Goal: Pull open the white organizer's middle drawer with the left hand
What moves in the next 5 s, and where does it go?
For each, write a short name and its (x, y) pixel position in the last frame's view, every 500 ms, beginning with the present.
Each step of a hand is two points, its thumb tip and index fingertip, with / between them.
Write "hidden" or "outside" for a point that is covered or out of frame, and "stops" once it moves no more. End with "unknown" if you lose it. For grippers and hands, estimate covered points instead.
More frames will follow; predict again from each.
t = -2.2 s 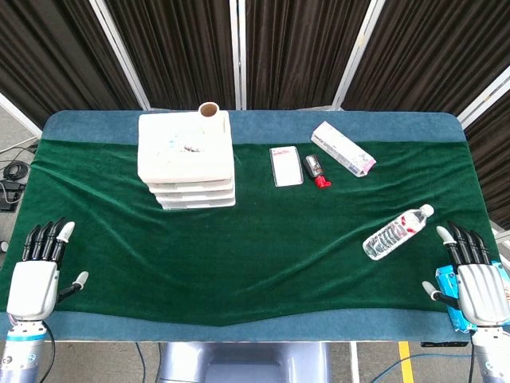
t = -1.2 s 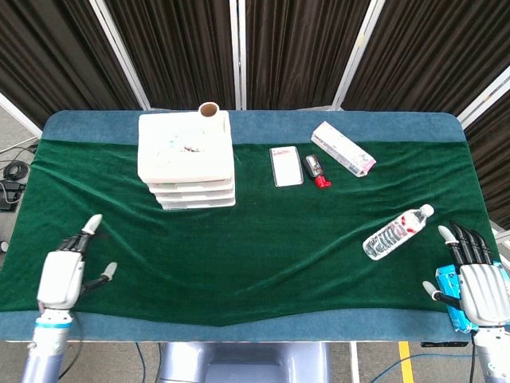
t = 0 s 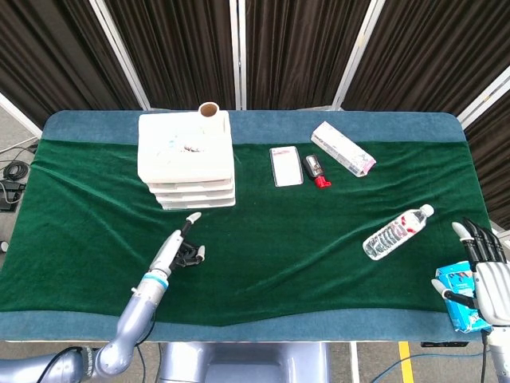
left robot hand: (202, 247)/(199, 214) (209, 239)/(203, 209) (210, 235)/(202, 207) (211, 234)/(204, 207) (212, 232)/(204, 206) (213, 230)/(204, 205) (215, 229)/(206, 205) (217, 230)/(208, 205) (219, 234)/(212, 207) (218, 236)/(213, 209) (215, 233)/(210, 207)

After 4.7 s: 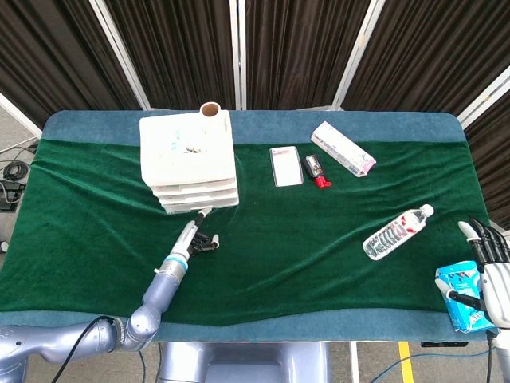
left robot hand: (216, 235)/(211, 208) (215, 231)/(209, 207) (218, 231)/(210, 207) (219, 231)/(212, 207) (222, 236)/(215, 210) (223, 242)/(220, 214) (213, 239)/(212, 208) (207, 236)/(207, 205) stops

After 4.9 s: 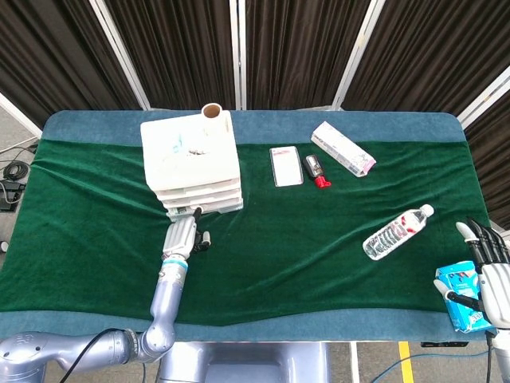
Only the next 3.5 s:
translucent drawer with markers: (202, 191) (203, 195) (205, 203) (206, 211) (207, 216) stops
left robot hand: (206, 233)/(205, 207) (210, 236)/(211, 213) (213, 246)/(216, 223) (213, 253)/(218, 232) (213, 258)/(219, 237) (213, 261)/(219, 241) (213, 258)/(215, 222) (201, 259)/(203, 220)

